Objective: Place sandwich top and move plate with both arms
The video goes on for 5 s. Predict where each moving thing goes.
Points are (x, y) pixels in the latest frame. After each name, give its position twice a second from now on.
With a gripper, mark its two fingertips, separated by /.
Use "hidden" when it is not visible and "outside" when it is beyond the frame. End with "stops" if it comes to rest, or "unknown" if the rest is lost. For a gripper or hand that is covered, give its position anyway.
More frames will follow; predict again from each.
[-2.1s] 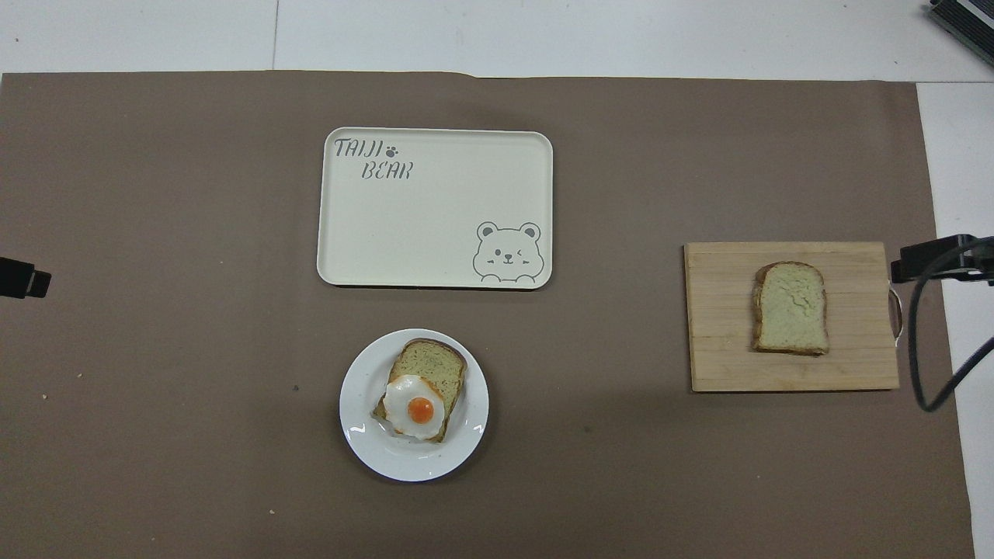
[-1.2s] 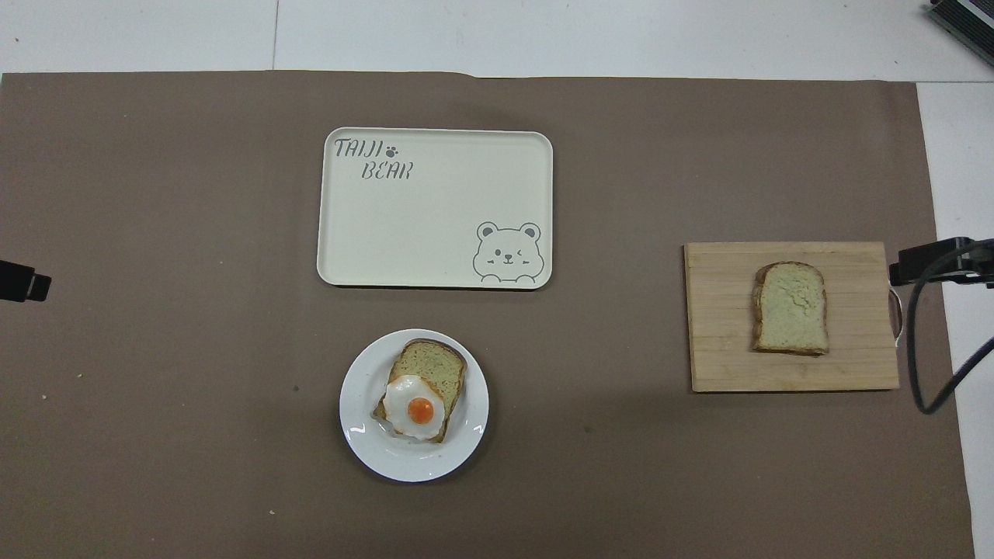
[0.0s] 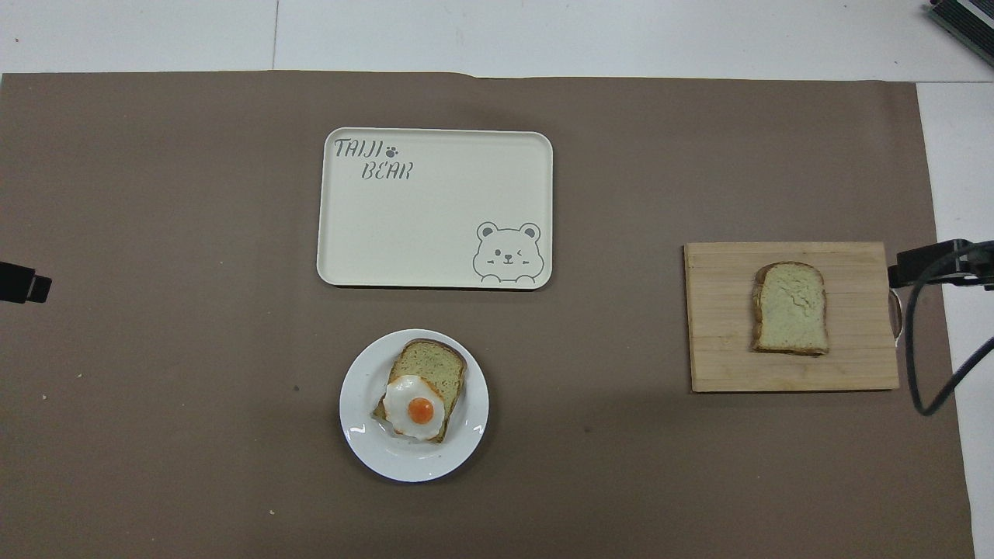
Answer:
robot's right gripper: (986, 278)/(896, 277) (987, 281)/(896, 278) (985, 283)/(895, 281) (991, 291)/(902, 287) (973, 293)/(895, 292) (931, 290)/(863, 289) (891, 283)/(833, 281) (856, 289)/(808, 286) (850, 299)/(804, 296) (835, 299)/(806, 297) (819, 297)/(811, 296)

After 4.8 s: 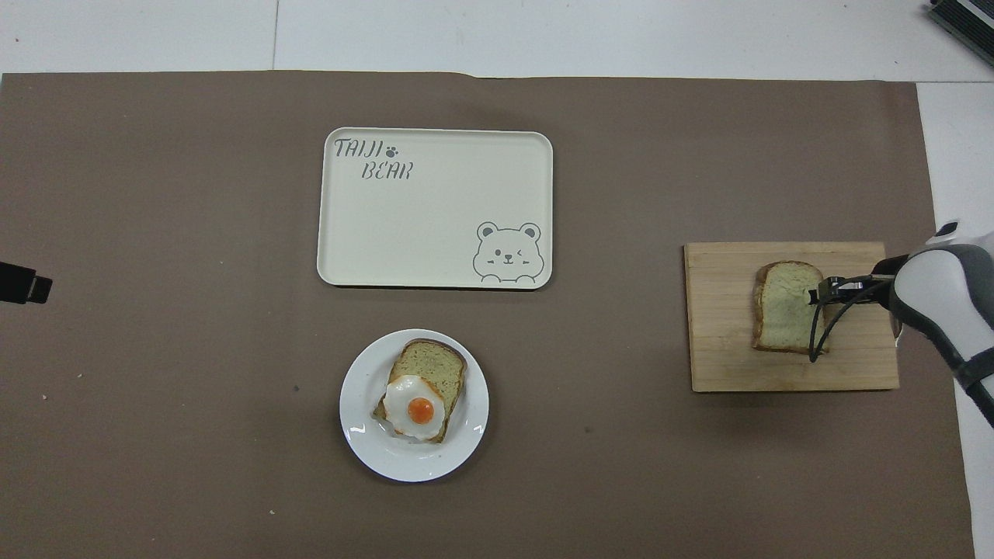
plain bread slice: (791, 307) (791, 307) (794, 302) (801, 300) (828, 317) (825, 325) (788, 330) (692, 339) (601, 343) (547, 348) (486, 362)
robot's right gripper: (820, 297)/(810, 296) (818, 297)/(813, 296) (822, 291)/(817, 291) (835, 288)/(831, 288) (858, 300)/(854, 300) (853, 309)/(849, 309) (796, 312)/(791, 312) (720, 323)/(715, 324) (636, 328)/(630, 328) (558, 339)/(552, 339) (483, 359)/(477, 359)

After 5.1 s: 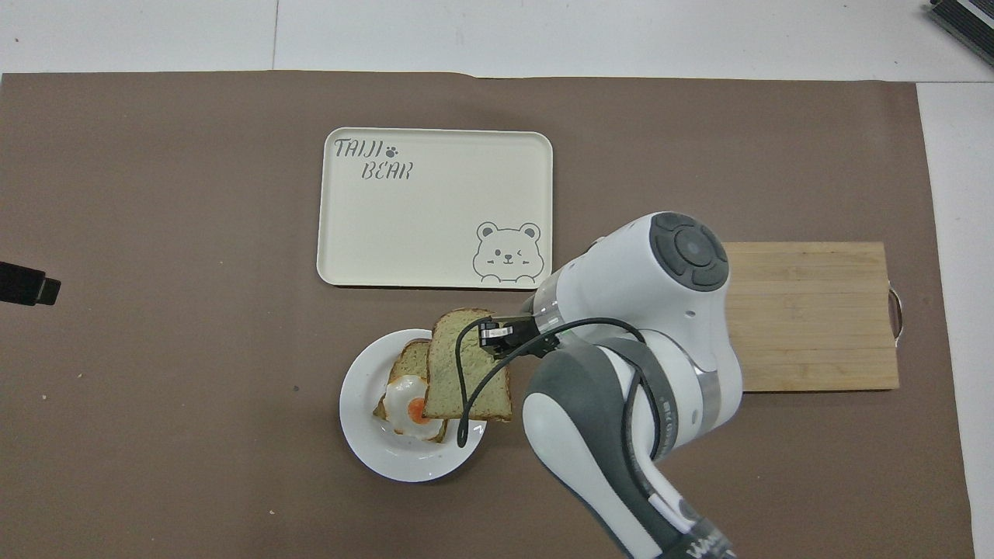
plain bread slice: (467, 366) (412, 377) (408, 369) stops
robot's left gripper: (39, 294)/outside (39, 294)/outside (39, 294)/outside (36, 309)/outside (32, 311)/outside (91, 318)/(9, 303) (233, 338)/(179, 336) (301, 371)/(267, 374) (314, 387)/(293, 391) (334, 390)/(321, 391) (343, 393)/(335, 394)
robot's right gripper: (470, 360)/(464, 361) (440, 363)/(435, 363) (439, 354)/(433, 354) (448, 352)/(425, 355) (489, 328)/(433, 332) (579, 307)/(519, 309) (673, 326)/(611, 321) (770, 303)/(704, 305) (851, 269)/(778, 267) (930, 261)/(846, 258) (980, 263)/(887, 259)

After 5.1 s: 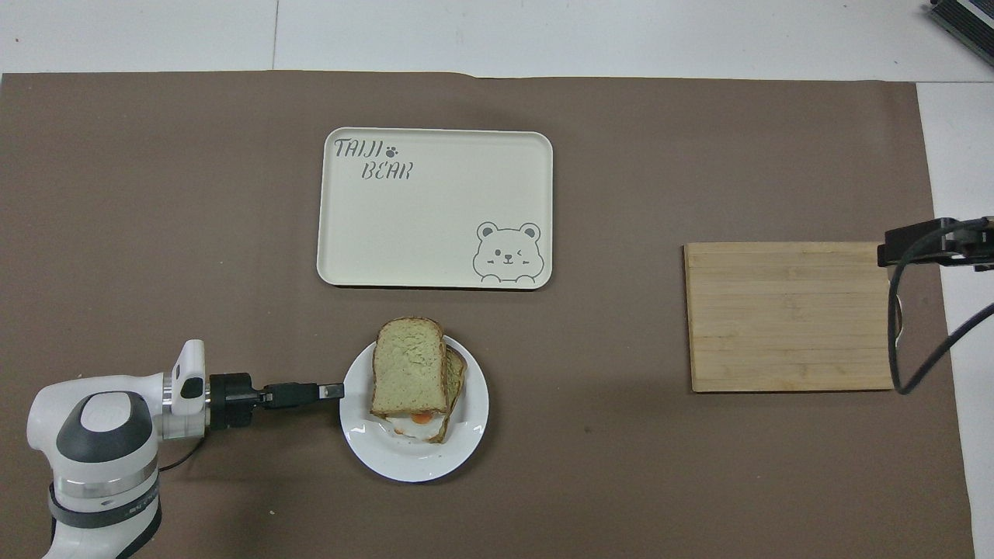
plain bread slice: (408, 366) (409, 367) (403, 346) (378, 279) (388, 201) (409, 165) (428, 165) stops
round white plate: (413, 405) (415, 406) (410, 384) (388, 318) (398, 239) (419, 202) (436, 203) stops
bread slice with fried egg: (421, 393) (422, 393) (416, 372) (394, 305) (404, 226) (423, 190) (439, 191) stops
robot's left gripper: (344, 395)/(337, 396) (355, 400)/(349, 400) (356, 401)/(355, 401) (323, 338)/(322, 338) (324, 244)/(323, 245) (360, 203)/(359, 204) (379, 207)/(368, 210) (289, 184)/(240, 174) (147, 190)/(70, 161) (67, 286)/outside (69, 287)/outside
robot's right gripper: (980, 264)/(887, 260) outside/(900, 280) (988, 303)/(894, 300) stops

